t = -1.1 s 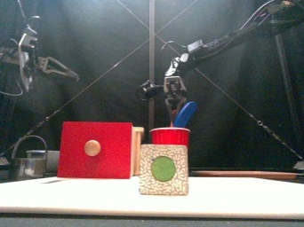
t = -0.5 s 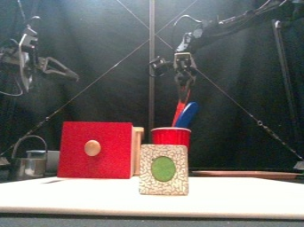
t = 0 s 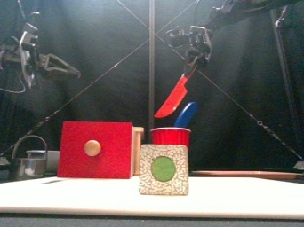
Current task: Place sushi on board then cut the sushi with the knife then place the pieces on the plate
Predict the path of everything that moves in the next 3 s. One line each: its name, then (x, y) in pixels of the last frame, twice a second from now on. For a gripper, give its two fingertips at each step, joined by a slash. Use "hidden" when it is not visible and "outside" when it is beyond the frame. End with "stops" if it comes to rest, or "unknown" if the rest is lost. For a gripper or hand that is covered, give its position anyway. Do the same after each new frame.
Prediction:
red plastic knife: (174, 98) (155, 63) (154, 56) (156, 57) (158, 59) (160, 59) (164, 55)
robot's left gripper: (72, 72)/(72, 69) (75, 52)/(74, 48) (91, 61)/(89, 56) (90, 106)/(87, 102) (99, 128)/(96, 126) (118, 124)/(116, 123) (117, 126)/(115, 126)
robot's right gripper: (184, 71)/(184, 72) (181, 45)/(181, 47) (185, 40)/(185, 42) (188, 40)/(188, 42) (190, 43)/(190, 45) (192, 45)/(192, 47) (197, 40)/(197, 42)

